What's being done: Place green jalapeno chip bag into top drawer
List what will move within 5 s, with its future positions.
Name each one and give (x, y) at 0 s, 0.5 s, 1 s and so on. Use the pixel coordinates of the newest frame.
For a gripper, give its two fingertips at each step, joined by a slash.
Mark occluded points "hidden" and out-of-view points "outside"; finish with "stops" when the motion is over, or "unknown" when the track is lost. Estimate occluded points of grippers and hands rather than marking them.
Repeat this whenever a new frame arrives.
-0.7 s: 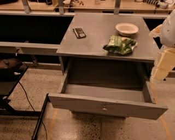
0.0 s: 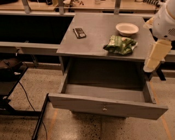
green jalapeno chip bag: (120, 45) (120, 45) (120, 45) (120, 45) (120, 45) (121, 43) (121, 41) (119, 43) (112, 52) (108, 58) (111, 66)
robot gripper with yellow fingers: (147, 71)/(144, 26) (134, 61)/(135, 21) (121, 52)/(126, 17) (115, 54)/(122, 23) (112, 55)/(118, 28) (113, 50)/(116, 39) (113, 46)/(115, 40) (111, 47)/(112, 40) (105, 55)/(106, 48) (101, 62)/(102, 52) (104, 66)/(103, 48)

